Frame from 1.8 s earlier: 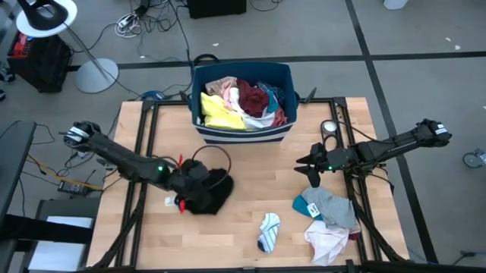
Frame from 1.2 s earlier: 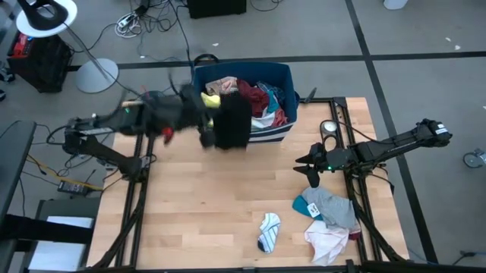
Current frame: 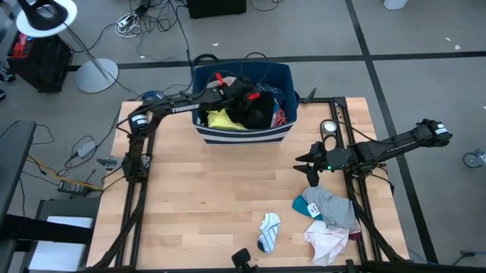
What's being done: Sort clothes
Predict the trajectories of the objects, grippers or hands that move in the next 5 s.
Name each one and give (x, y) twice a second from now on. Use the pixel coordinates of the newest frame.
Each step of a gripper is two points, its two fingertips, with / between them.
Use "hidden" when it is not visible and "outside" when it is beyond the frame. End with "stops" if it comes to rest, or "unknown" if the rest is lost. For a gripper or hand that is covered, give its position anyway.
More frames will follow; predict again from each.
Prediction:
gray garment with tag: (331, 207) (331, 207) (331, 207) (331, 207) (331, 207) (331, 207) (331, 207) (331, 207) (331, 207) (325, 202) (316, 187)
teal sock: (308, 208) (308, 208) (308, 208) (308, 208) (308, 208) (308, 208) (308, 208) (308, 208) (308, 208) (302, 206) (294, 190)
beige sock with maroon stripes: (345, 221) (345, 221) (345, 221) (345, 221) (345, 221) (345, 221) (345, 221) (345, 221) (345, 221) (345, 221) (341, 208)
robot's left gripper: (256, 106)/(257, 107) (253, 96)/(256, 100) (253, 106)/(255, 111) (241, 125)/(243, 131) (225, 159)/(225, 165) (215, 159)/(216, 165) (212, 167)/(212, 172) stops
robot's right gripper: (294, 167)/(296, 160) (294, 167)/(296, 159) (294, 166)/(297, 159) (294, 166)/(296, 159) (293, 166)/(295, 159) (294, 167)/(296, 159) (299, 179)/(300, 172) (303, 191)/(304, 185) (313, 194)/(316, 189) (304, 184)/(305, 184) (300, 166)/(300, 166)

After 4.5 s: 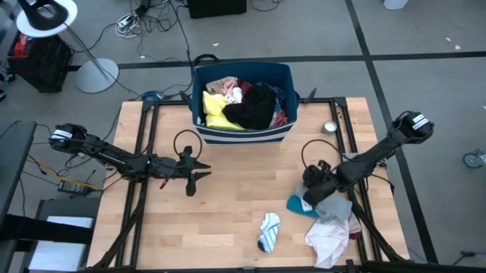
gray garment with tag: (325, 202) (316, 187) (295, 150) (276, 118) (269, 115) (262, 113) (254, 111) stops
teal sock: (302, 206) (294, 190) (292, 183) stops
beige sock with maroon stripes: (345, 221) (341, 208) stops
robot's right gripper: (304, 184)/(305, 184) (300, 166)/(300, 166) (295, 141)/(295, 141) (281, 91)/(281, 91) (257, 59)/(257, 59) (244, 84)/(244, 84) (238, 109)/(239, 109) (245, 100)/(247, 97) (266, 94)/(269, 89) (287, 125)/(288, 120) (288, 163)/(289, 159)

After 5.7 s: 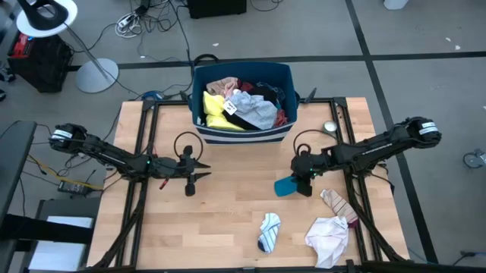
teal sock: (292, 183) (281, 171) (271, 159) (261, 130) (248, 92) (242, 90) stops
robot's right gripper: (291, 181)/(291, 176) (284, 188)/(284, 183) (276, 173)/(276, 172) (262, 130)/(262, 130) (253, 86)/(253, 86) (248, 84)/(250, 81) (278, 89)/(284, 81) (312, 134)/(317, 128) (320, 172)/(326, 166) (331, 188)/(338, 181) (336, 203)/(344, 198)

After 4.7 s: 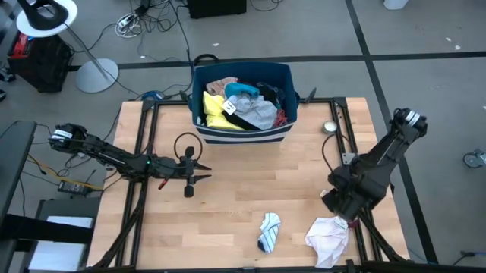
beige sock with maroon stripes: (339, 207) (339, 207) (339, 208) (329, 192) (316, 173) (300, 150) (272, 113) (263, 101) stops
robot's left gripper: (212, 169)/(212, 175) (212, 169)/(212, 175) (212, 169)/(212, 175) (212, 169)/(212, 175) (212, 170)/(212, 176) (211, 168)/(211, 174) (200, 158)/(199, 164) (194, 158)/(193, 164) (189, 151)/(188, 157) (191, 155)/(191, 161) (191, 155)/(191, 161)
robot's right gripper: (335, 193)/(343, 187) (334, 205)/(342, 200) (335, 205)/(336, 205) (347, 187)/(347, 187) (329, 173)/(329, 173) (299, 148)/(299, 148) (272, 111)/(272, 111) (265, 97)/(265, 97) (264, 94)/(265, 94) (262, 98)/(262, 97) (274, 98)/(279, 90)

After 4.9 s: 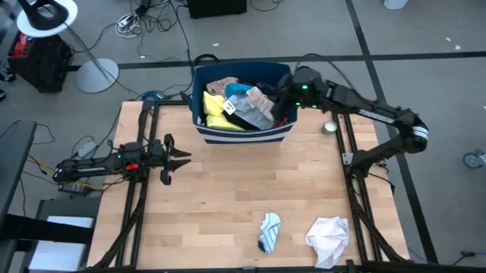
light blue striped sock: (269, 232) (269, 232) (269, 232) (268, 232) (268, 233) (248, 212) (238, 153) (246, 111) (249, 111) (252, 113) (252, 115)
robot's right gripper: (266, 96)/(270, 90) (304, 138)/(307, 130) (290, 187)/(289, 179) (278, 207)/(276, 198) (271, 220)/(268, 212) (253, 199)/(253, 199) (241, 147)/(241, 147) (253, 90)/(253, 90) (261, 109)/(262, 108) (269, 100)/(272, 96) (294, 121)/(297, 115)

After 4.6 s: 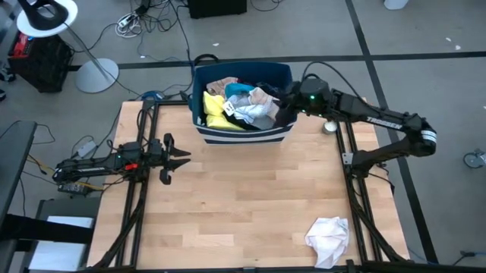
pale pink-white garment: (328, 240) (328, 240) (328, 240) (328, 240) (328, 241) (318, 234) (299, 214) (273, 185) (255, 159) (236, 118) (229, 105)
robot's right gripper: (272, 101)/(276, 95) (299, 127)/(302, 122) (314, 160)/(317, 155) (327, 200)/(330, 195) (328, 226)/(330, 220) (322, 227)/(323, 225) (303, 197)/(303, 196) (280, 173)/(280, 173) (259, 146)/(259, 146) (240, 101)/(240, 101) (226, 64)/(226, 64)

